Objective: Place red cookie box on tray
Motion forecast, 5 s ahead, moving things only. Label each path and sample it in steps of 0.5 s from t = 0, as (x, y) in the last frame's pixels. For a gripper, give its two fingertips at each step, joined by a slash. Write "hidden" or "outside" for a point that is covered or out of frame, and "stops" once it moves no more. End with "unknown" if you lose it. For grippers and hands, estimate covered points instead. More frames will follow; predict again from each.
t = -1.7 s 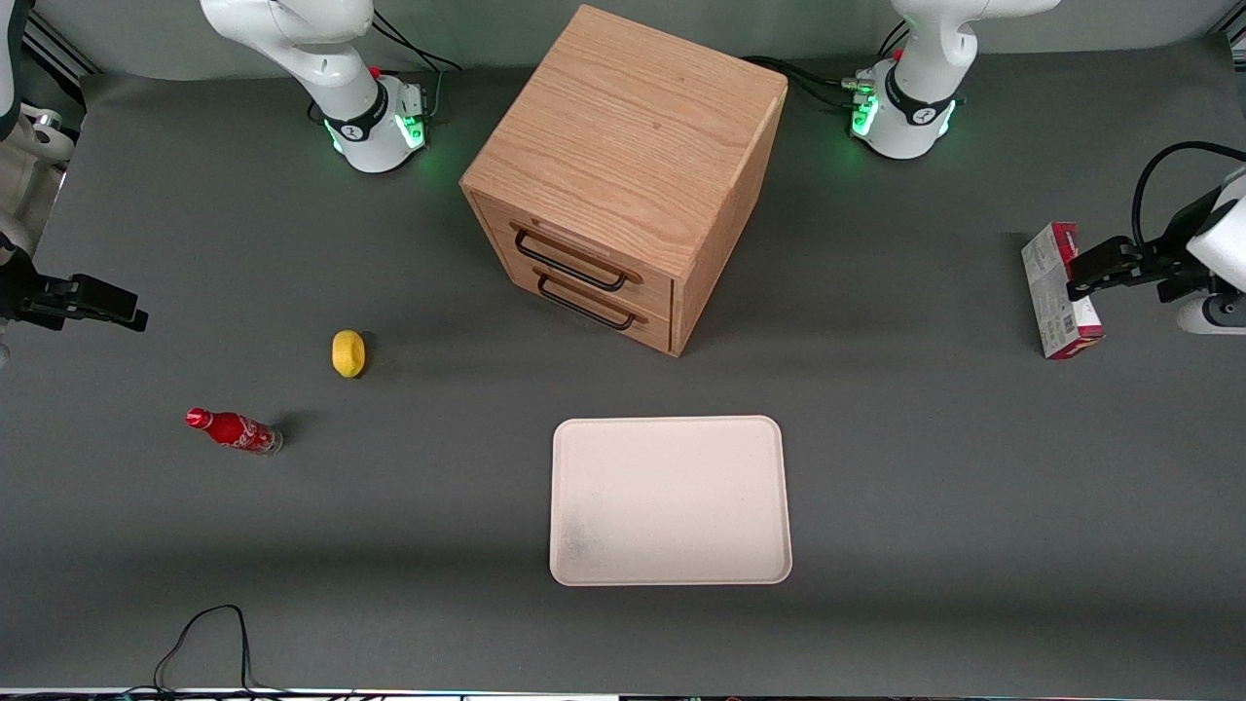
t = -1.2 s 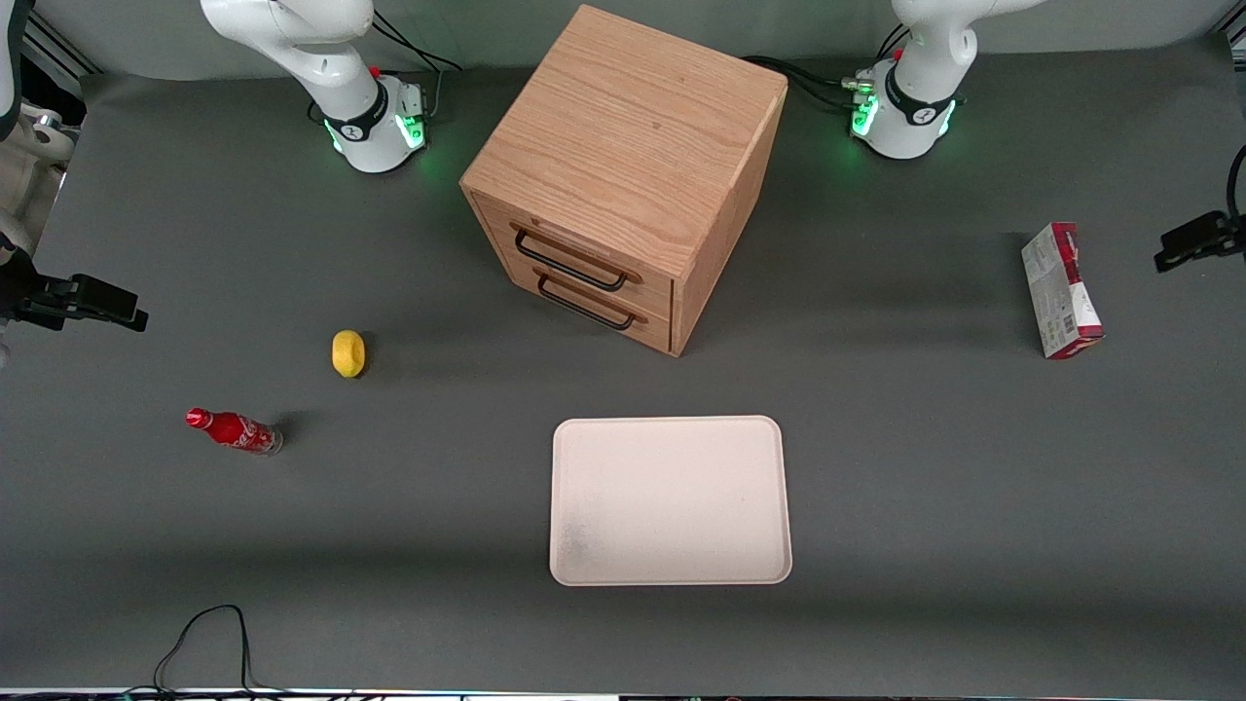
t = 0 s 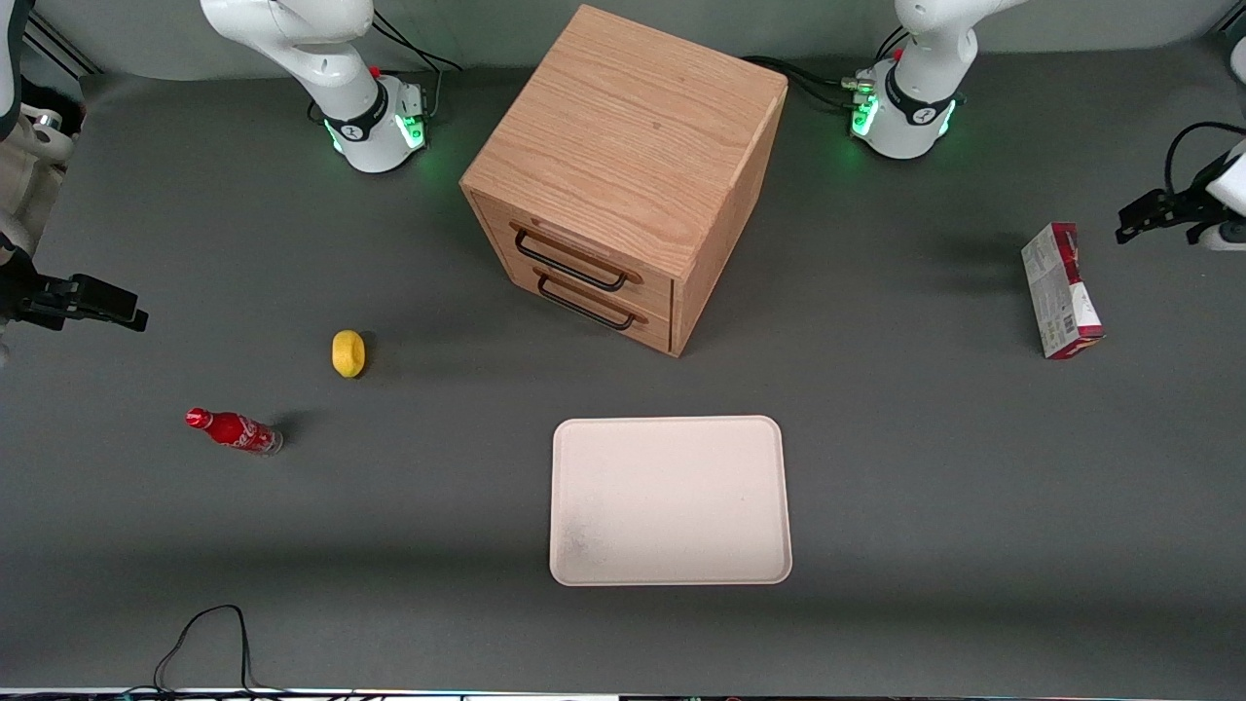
red cookie box: (1061, 290) (1061, 290) (1061, 290) (1061, 290) (1063, 288) (1144, 266) (1240, 219) (1194, 299) (993, 362) (849, 399) (782, 440)
gripper: (1121, 240)/(1187, 240) (1068, 281)/(1125, 282) (1051, 291)/(1105, 292) (1055, 290)/(1085, 291) (1067, 290)/(1068, 290) (1143, 270)/(1144, 270) outside (1231, 304)/(1233, 304) (1006, 379)/(1008, 379) (830, 402)/(832, 402) (775, 446)/(776, 446)

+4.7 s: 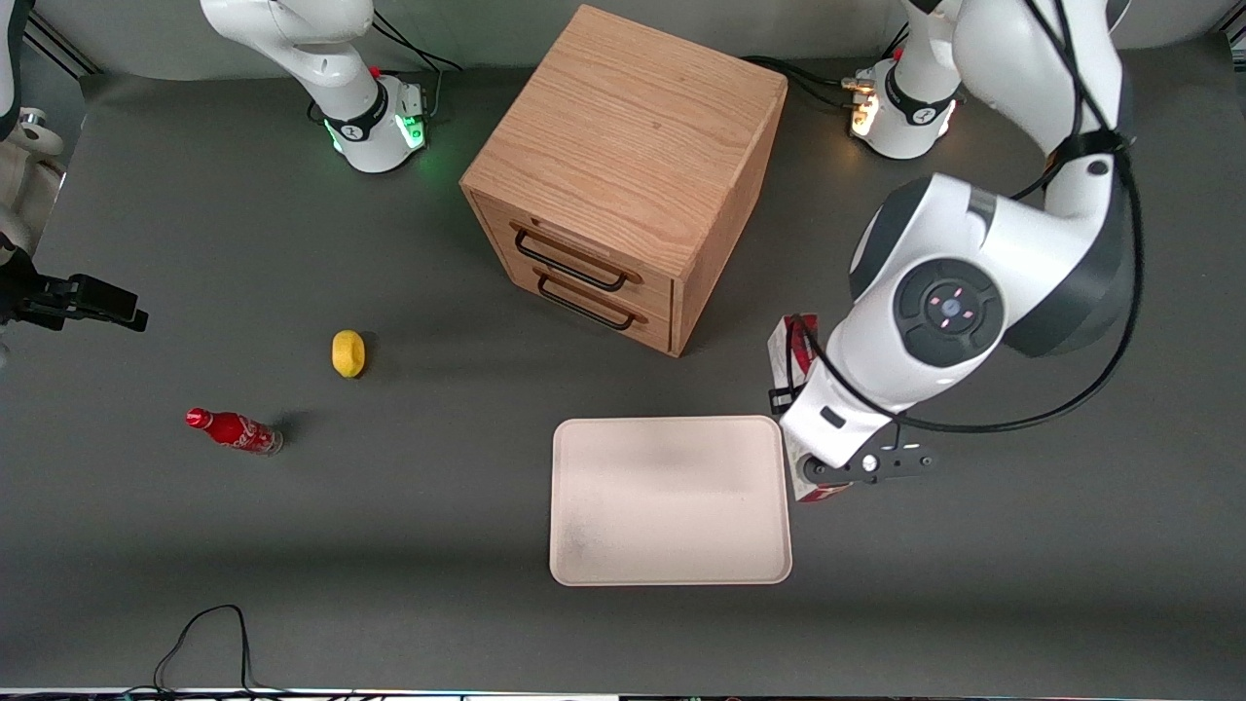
red cookie box: (808, 407) (767, 460) (765, 473) (763, 483) stops
gripper: (810, 412)/(811, 412) (766, 465)/(767, 465) (762, 482)/(763, 482) (753, 487)/(775, 486) (745, 481)/(805, 479) (794, 415)/(870, 410) (891, 378)/(975, 363) (1027, 330)/(1114, 320) (1081, 298)/(1166, 289) (1086, 290)/(1170, 283) (1086, 286)/(1172, 282)

